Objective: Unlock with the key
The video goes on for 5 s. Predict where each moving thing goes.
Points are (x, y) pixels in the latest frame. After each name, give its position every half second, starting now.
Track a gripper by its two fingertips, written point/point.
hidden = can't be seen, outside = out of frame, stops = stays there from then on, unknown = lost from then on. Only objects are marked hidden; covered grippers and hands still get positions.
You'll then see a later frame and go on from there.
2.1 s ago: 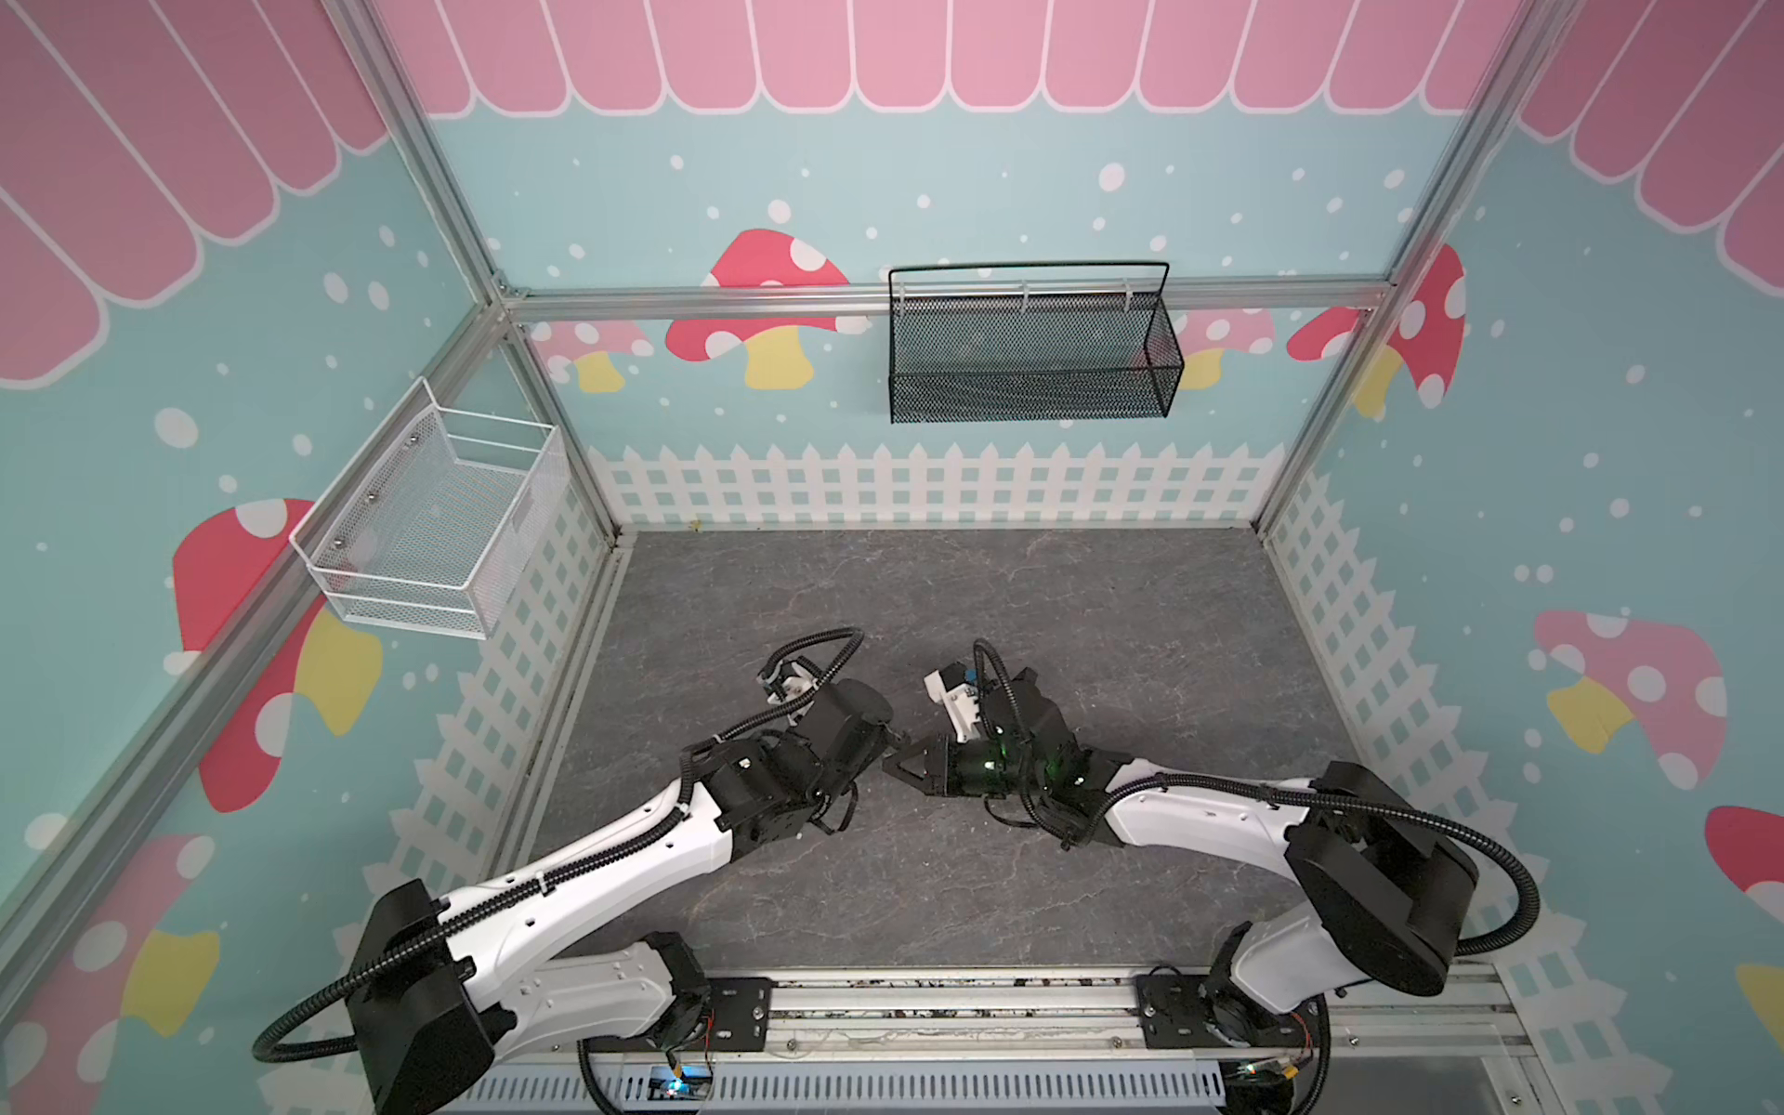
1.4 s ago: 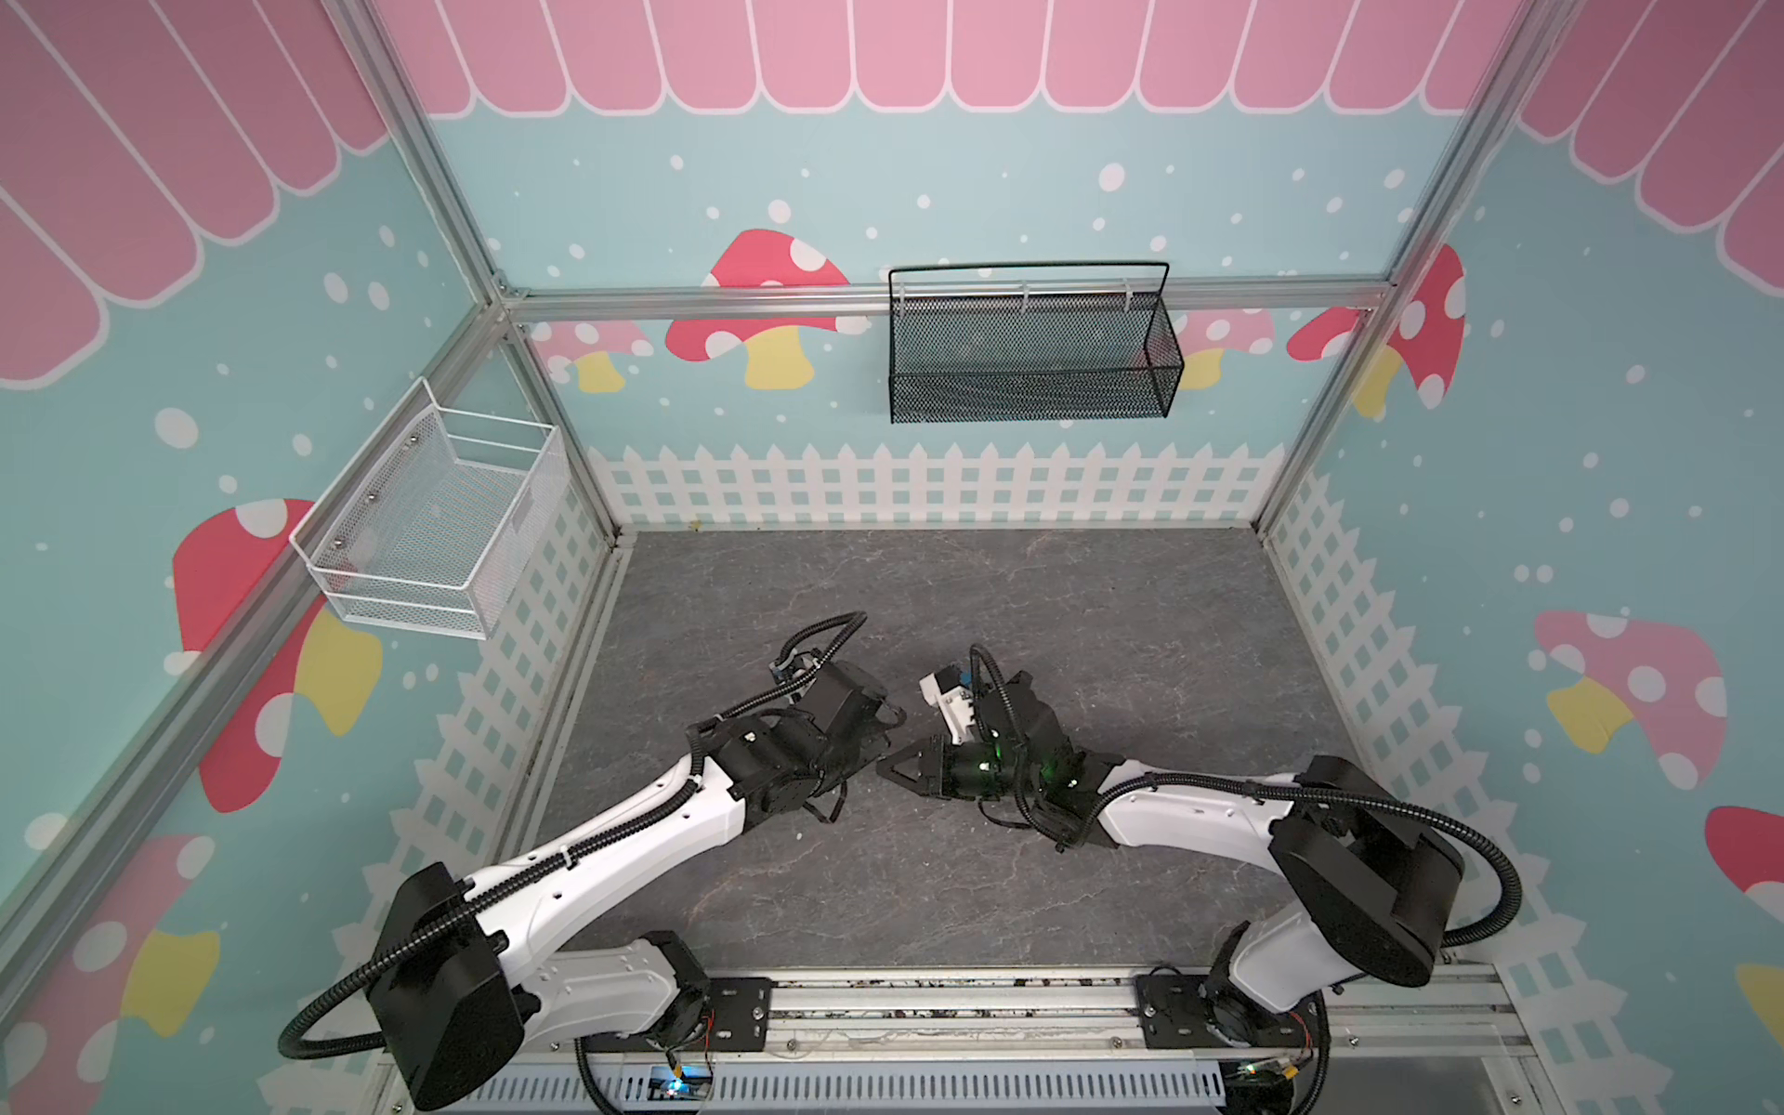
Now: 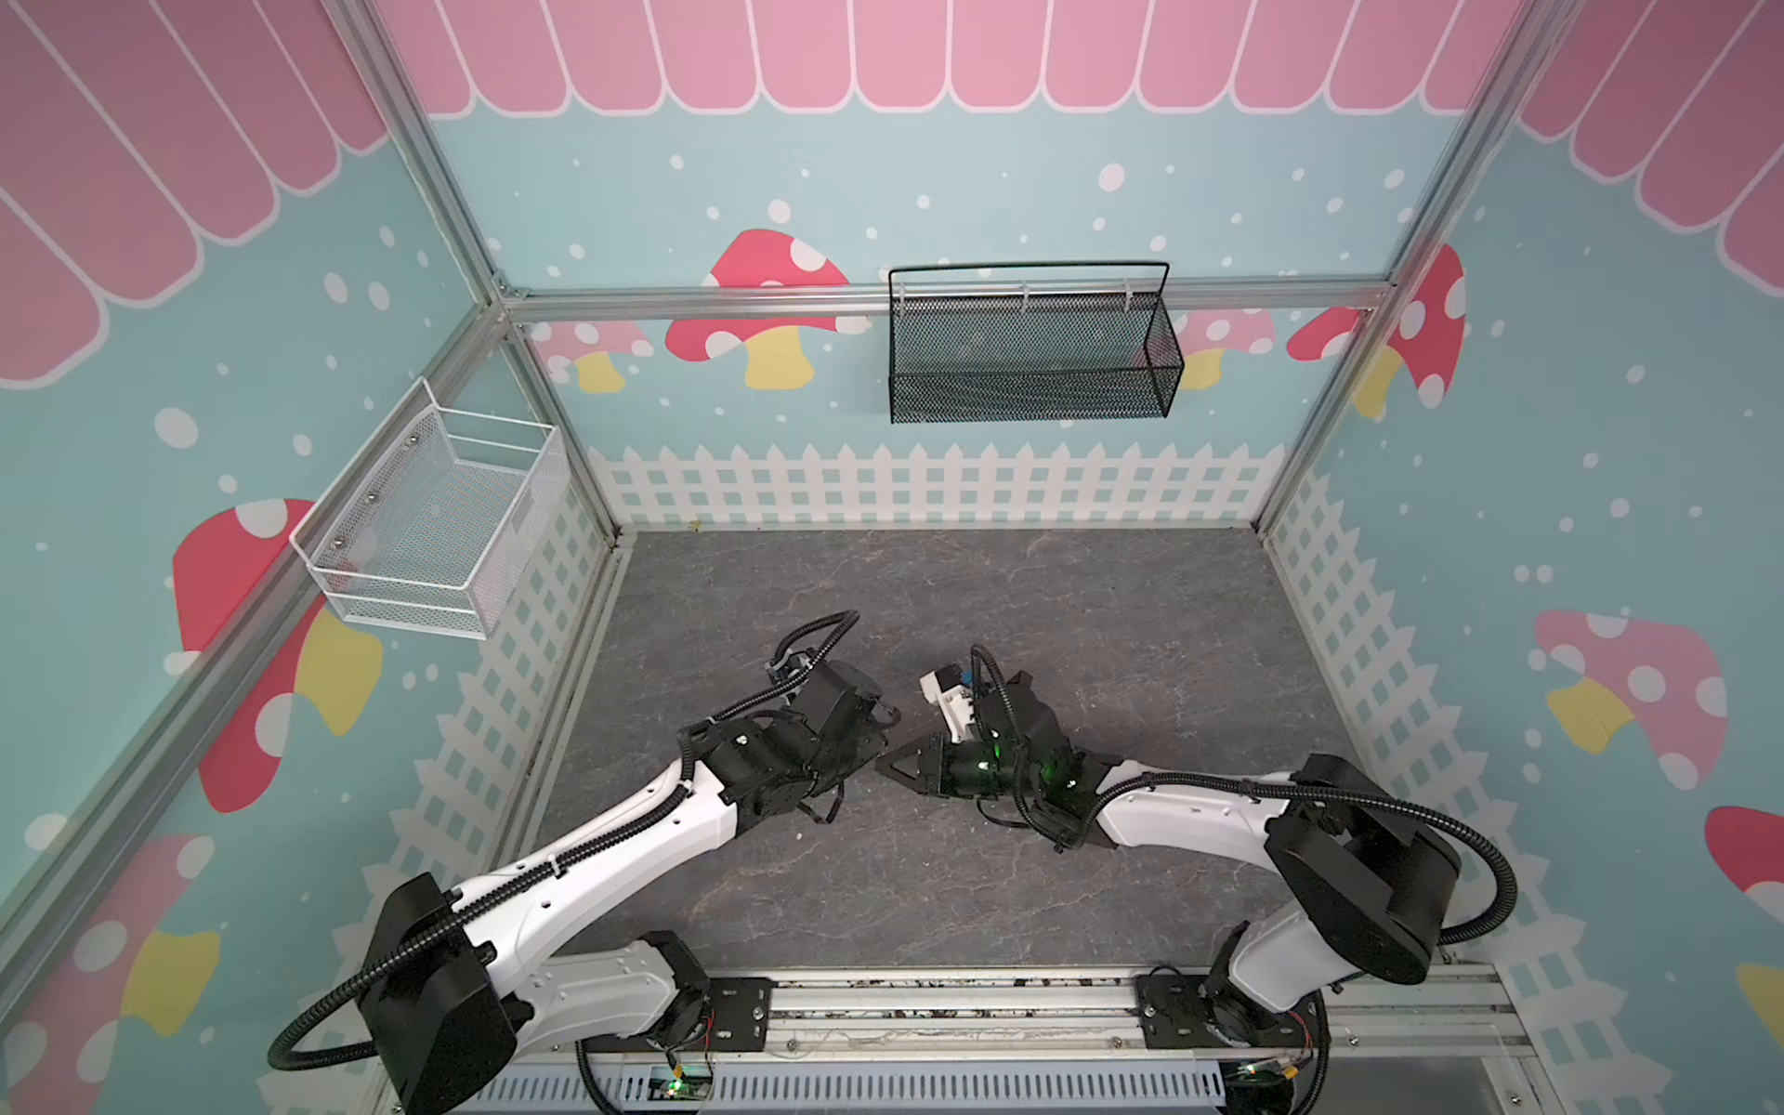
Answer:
robot's left gripper: (859, 735)/(869, 727) (862, 731)/(872, 723) (863, 726)/(873, 719) (865, 721)/(874, 713) (853, 737)/(860, 728) (832, 781)/(838, 770) stops
robot's right gripper: (878, 764)/(879, 765) (879, 758)/(880, 758) (878, 752)/(879, 753) (881, 746)/(882, 746) (875, 761)/(877, 761) (865, 800)/(866, 800) stops

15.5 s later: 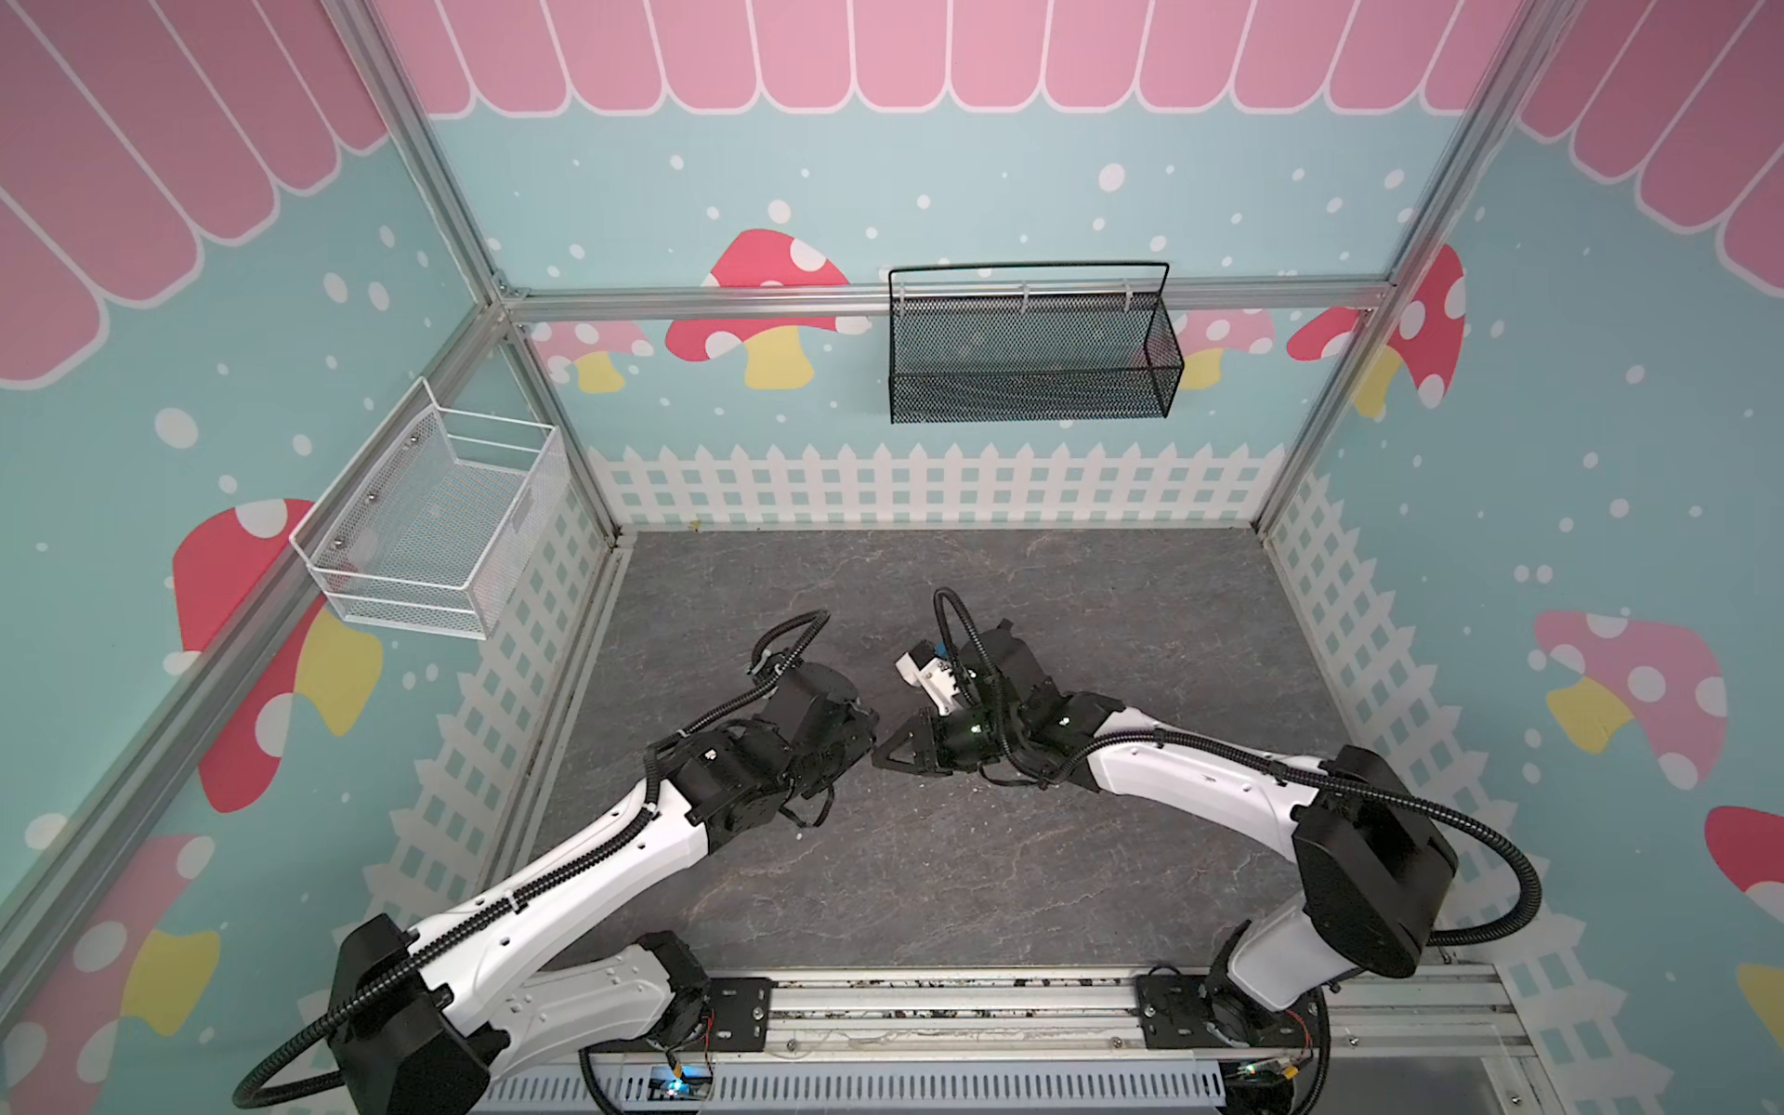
robot's left gripper: (857, 731)/(866, 723) (863, 739)/(871, 730) (878, 742)/(886, 734) (873, 740)/(881, 731) (870, 721)/(876, 713) (869, 717)/(885, 701) (872, 708)/(899, 687) (872, 715)/(895, 697) (884, 704)/(894, 695) (878, 691)/(890, 685) (873, 701)/(885, 704)
robot's right gripper: (875, 757)/(876, 758) (878, 756)/(879, 756) (889, 754)/(891, 754) (882, 753)/(883, 753) (881, 739)/(882, 739) (888, 723)/(890, 722) (893, 721)/(894, 721) (892, 724)/(893, 723) (894, 721)/(895, 721) (900, 714)/(927, 701) (919, 674)/(960, 652)

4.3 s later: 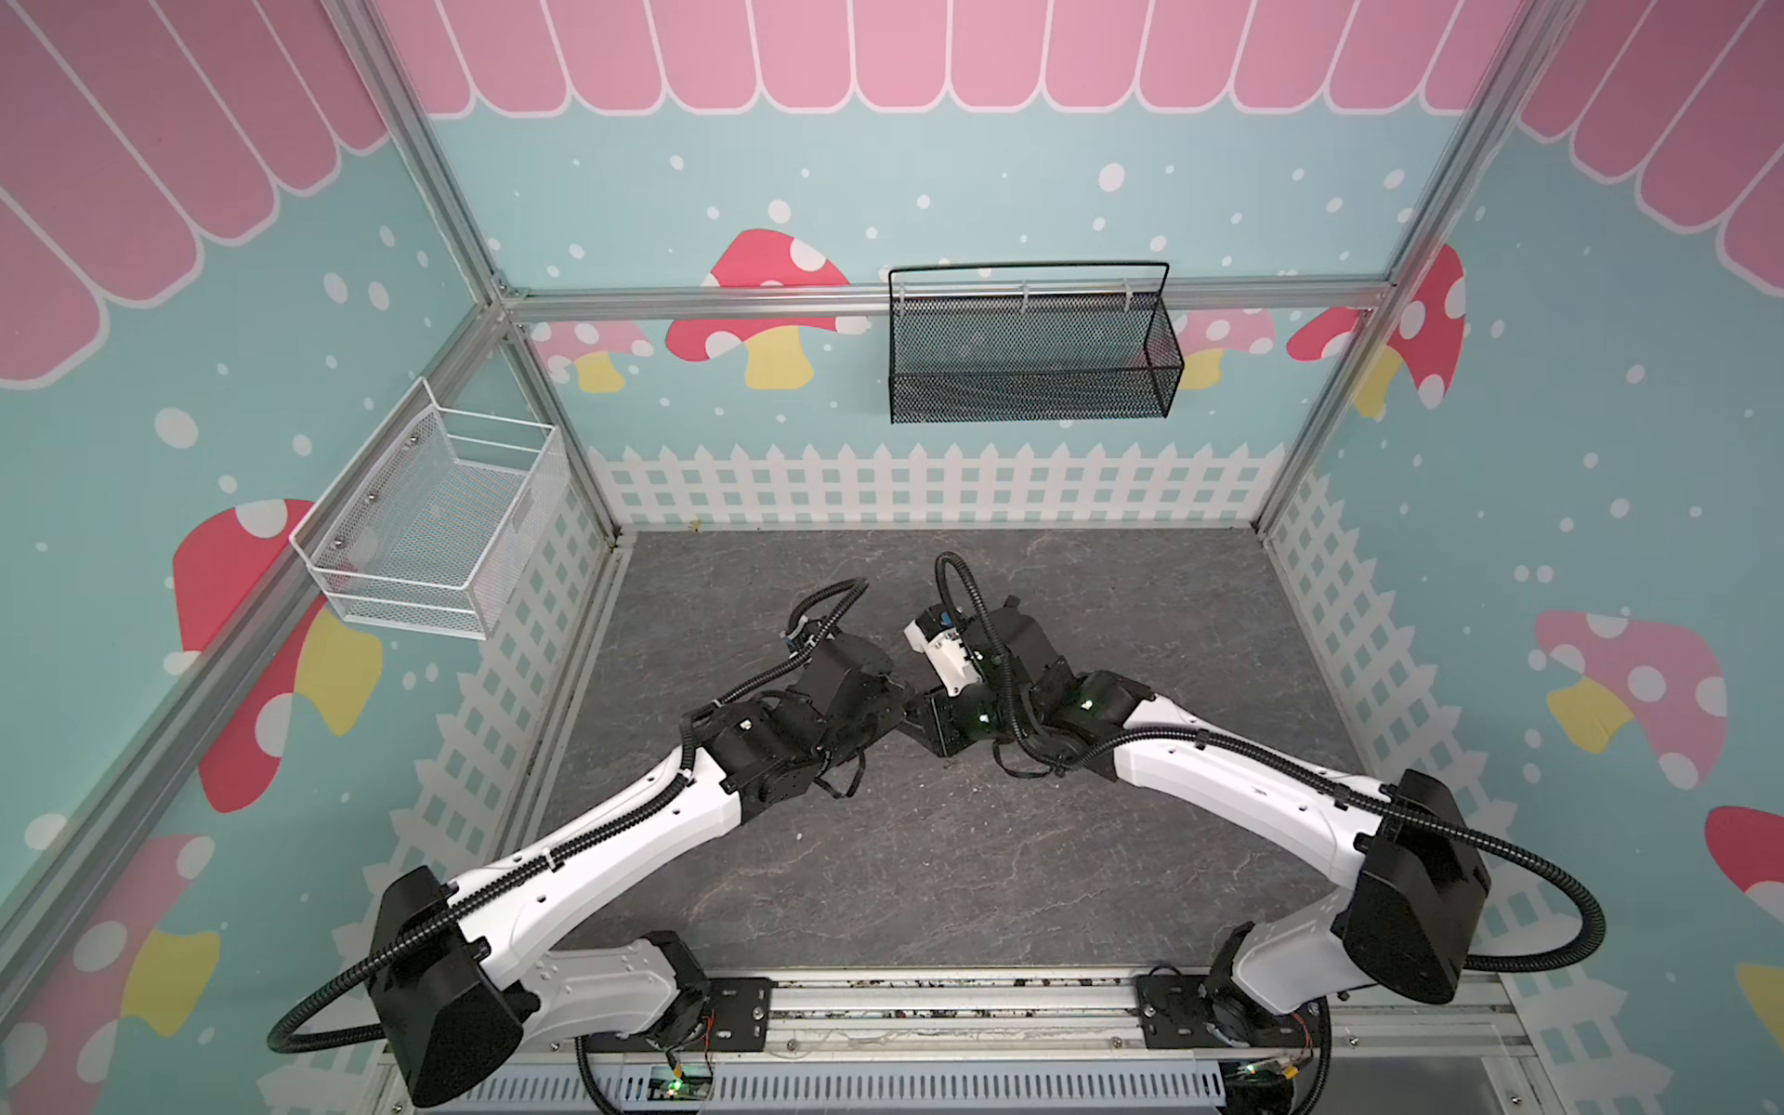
small blue padlock: hidden (859, 702) (892, 702) (900, 700) (903, 697) (899, 701) hidden hidden (889, 800) stops
robot's left gripper: (886, 697)/(896, 689) (865, 700)/(877, 701) (897, 695)/(909, 701) (904, 692)/(917, 699) (905, 691)/(917, 698) (895, 697)/(908, 703) (883, 786)/(896, 786) (886, 799)/(899, 798) (859, 773)/(909, 769) (632, 716)/(701, 684) (680, 678)/(747, 668)
robot's right gripper: (893, 719)/(903, 714) (937, 677)/(976, 657) (899, 681)/(941, 653) (896, 676)/(940, 647) (916, 661)/(962, 633) (954, 677)/(999, 651) (1048, 685)/(1101, 681) (1065, 671)/(1116, 673) (1095, 646)/(1155, 653) (1200, 681)/(1272, 704) (1150, 684)/(1219, 681)

